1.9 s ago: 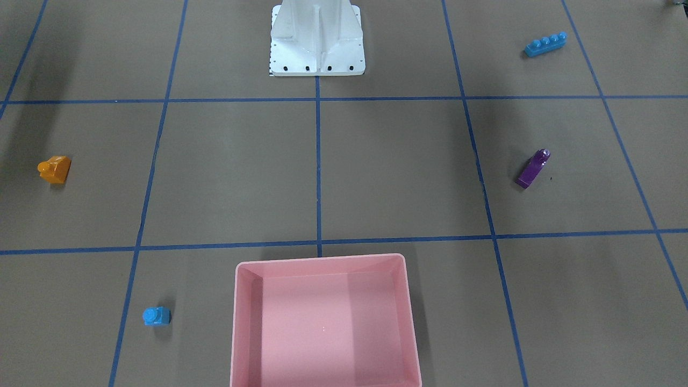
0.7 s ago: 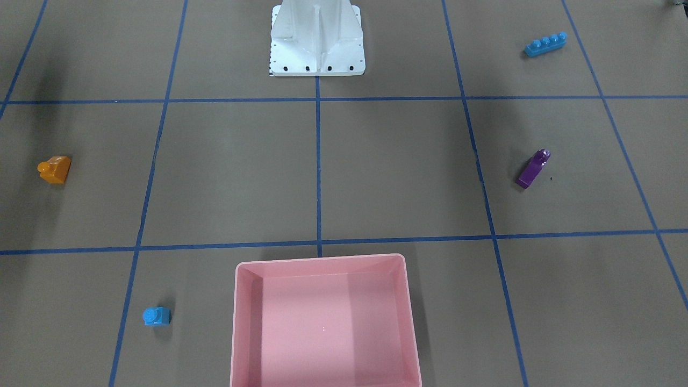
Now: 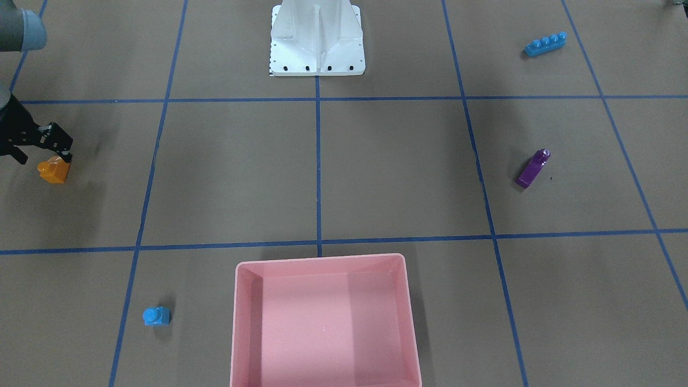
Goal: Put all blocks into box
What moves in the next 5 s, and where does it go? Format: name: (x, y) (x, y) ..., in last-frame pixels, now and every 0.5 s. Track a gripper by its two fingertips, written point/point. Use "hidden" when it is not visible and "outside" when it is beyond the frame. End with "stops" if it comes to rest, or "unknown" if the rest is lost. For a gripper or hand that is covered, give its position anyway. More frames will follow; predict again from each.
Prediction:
orange block: (55, 170) (56, 170) (61, 169) (82, 178) (149, 220) (215, 262) (253, 281) (283, 293) (303, 302) stops
robot's left gripper: outside outside outside outside outside outside outside outside/(676, 146) (635, 175)/(597, 152) (583, 182)/(550, 160) (556, 177)/(525, 156)
robot's right gripper: (68, 161)/(27, 162) (68, 166)/(29, 167) (69, 173)/(47, 173) (76, 171)/(63, 173) (123, 200)/(108, 205) (218, 256)/(201, 259) (301, 302)/(283, 302) (315, 296)/(280, 295) (288, 257)/(235, 258) (191, 200)/(136, 207) (157, 181)/(102, 189)

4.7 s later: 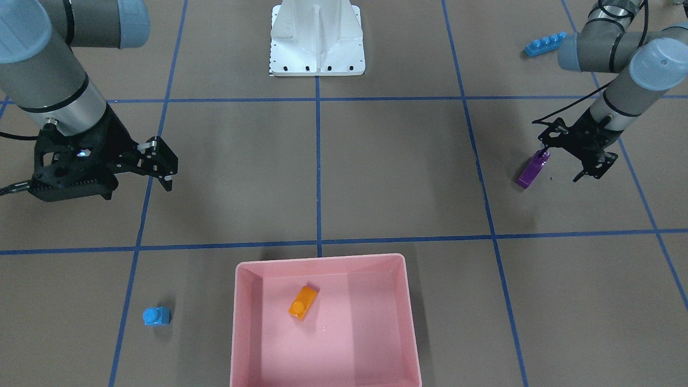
purple block: (532, 169) (530, 169) (528, 169) (526, 170) (464, 213) (404, 257) (384, 288) (363, 320) (355, 333) stops
small blue block: (157, 316) (157, 316) (157, 316) (157, 316) (157, 316) (157, 316) (157, 316) (157, 316) (158, 316) (172, 321) (200, 332)
robot's left gripper: (574, 180)/(542, 158) (553, 177)/(522, 157) (543, 173)/(530, 165) (531, 169)/(517, 165) (478, 185)/(464, 185) (404, 249)/(388, 254) (371, 300)/(351, 308) (369, 279)/(320, 292) (365, 273)/(316, 285) (364, 267)/(316, 277) (413, 213)/(365, 211)
robot's right gripper: (170, 189)/(115, 197) (157, 180)/(102, 188) (155, 181)/(101, 189) (148, 189)/(92, 198) (143, 227)/(90, 236) (148, 280)/(96, 289) (152, 302)/(100, 309) (162, 310)/(114, 315) (181, 314)/(139, 317) (169, 322)/(152, 323) (178, 338)/(160, 337)

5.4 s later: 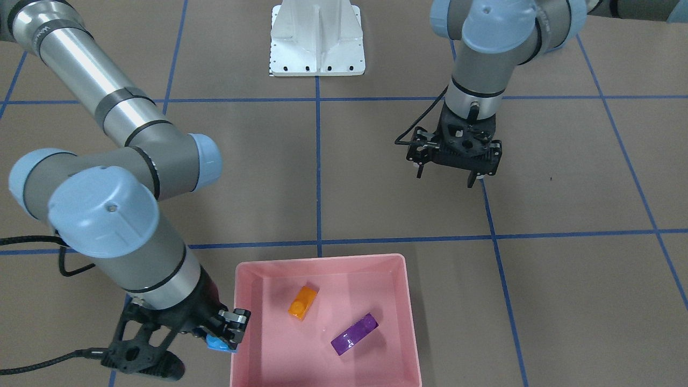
small blue block: (220, 340) (284, 324) (311, 321) (335, 319) (342, 318) stops
robot's left gripper: (467, 186)/(421, 177) (530, 166)/(487, 152) (563, 142)/(521, 127) (563, 130)/(521, 117) (546, 107)/(510, 93) (532, 87)/(502, 70) (538, 69)/(513, 51) (553, 57)/(531, 39) (548, 47)/(528, 29) (551, 50)/(532, 33) (545, 52)/(529, 38)
robot's right gripper: (234, 343)/(215, 340) (294, 331)/(276, 327) (338, 311)/(294, 301) (334, 263)/(284, 255) (268, 204)/(215, 202) (181, 165)/(125, 167) (126, 148)/(68, 152) (92, 137)/(33, 142) stops

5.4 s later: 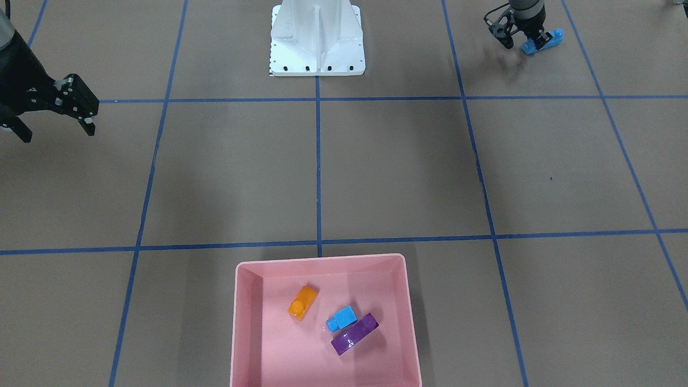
long blue block: (543, 42) (526, 46) (485, 78) (441, 112) (394, 178) (350, 244) (366, 301) (379, 302) (385, 301) stops
robot's left gripper: (538, 49)/(531, 43) (528, 53)/(519, 47) (488, 86)/(476, 80) (444, 122)/(430, 117) (394, 169)/(377, 165) (357, 242)/(337, 241) (374, 302)/(354, 301) (380, 293)/(334, 289) (419, 253)/(368, 240) (544, 209)/(497, 188) (589, 189)/(543, 167)
robot's right gripper: (92, 133)/(33, 139) (92, 133)/(34, 139) (90, 131)/(31, 138) (77, 128)/(18, 136) (21, 122)/outside outside outside outside outside outside outside

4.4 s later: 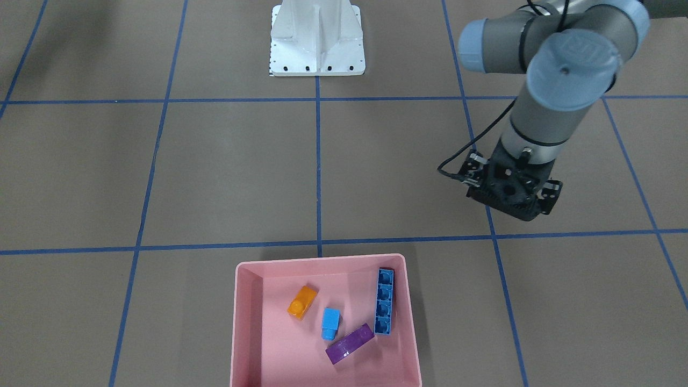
green block: hidden hidden hidden hidden hidden hidden hidden hidden (162, 267) (209, 297) (263, 333)
robot's left gripper: (516, 216)/(469, 196) (587, 190)/(541, 168) (591, 187)/(545, 165) (591, 187)/(544, 165) (587, 185)/(541, 163) (586, 185)/(541, 163) (585, 185)/(539, 163) (585, 185)/(539, 163) (588, 184)/(542, 163) (587, 183)/(541, 163) (593, 180)/(548, 161)
robot's right gripper: outside outside outside outside outside outside outside outside (134, 236)/(114, 237) (242, 302)/(222, 303) (279, 305)/(238, 305)

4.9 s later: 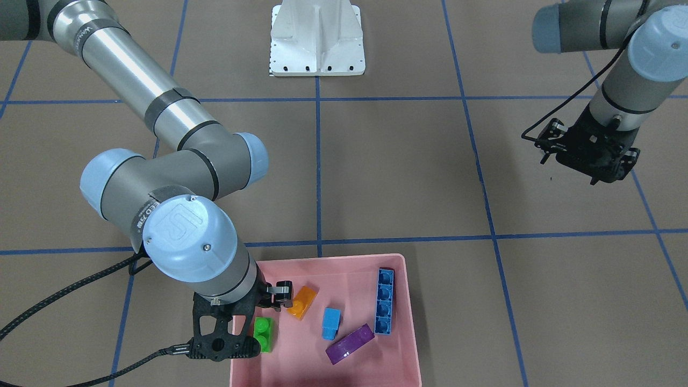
robot's left gripper: (591, 181)/(545, 162) (621, 171)/(574, 156) outside/(652, 129) outside outside outside outside stops
robot's right gripper: (276, 307)/(237, 307) (270, 281)/(218, 281) (176, 236)/(121, 242) (74, 193)/(16, 204) outside outside outside outside outside stops

